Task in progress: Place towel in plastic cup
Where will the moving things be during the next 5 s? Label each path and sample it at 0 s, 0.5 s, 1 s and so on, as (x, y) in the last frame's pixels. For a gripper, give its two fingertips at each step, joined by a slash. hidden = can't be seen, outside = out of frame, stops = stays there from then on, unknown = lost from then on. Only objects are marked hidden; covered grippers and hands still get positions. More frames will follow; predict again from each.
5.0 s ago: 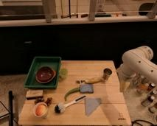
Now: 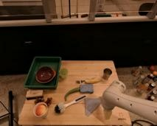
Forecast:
robot's right gripper: (105, 118)/(99, 99) (104, 117)/(97, 99) (102, 117)/(95, 99) (102, 116)/(94, 99) (101, 116)/(93, 98) (101, 115)/(93, 98) (101, 115)/(92, 98) (101, 115)/(92, 98) (100, 114)/(92, 97) (98, 114)/(90, 97) (96, 114)/(88, 98)

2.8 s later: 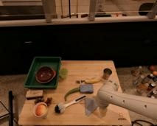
grey-blue towel: (92, 106) (92, 106) (92, 106) (92, 106) (92, 106) (92, 106) (91, 107) (91, 108) (92, 105) (92, 103) (92, 100)
robot's right gripper: (101, 115)/(92, 98) (101, 115)/(92, 98) (101, 115)/(92, 98) (99, 114)/(91, 97) (97, 114)/(89, 98) (95, 112)/(88, 99) (92, 107)/(91, 104) (93, 105)/(93, 104) (95, 103)/(95, 102) (97, 101)/(96, 100) (98, 100)/(96, 95)

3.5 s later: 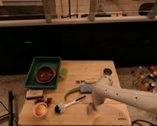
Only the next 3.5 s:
grey-blue towel: (91, 108) (92, 105) (92, 103) (92, 100) (92, 98) (92, 96) (92, 93) (93, 91)
robot's right gripper: (93, 105)/(93, 104) (95, 103)/(95, 102) (97, 101)/(96, 100) (98, 100)/(96, 95) (99, 100)/(95, 92) (97, 96)/(96, 93) (97, 93)/(96, 91) (96, 89)/(96, 88)

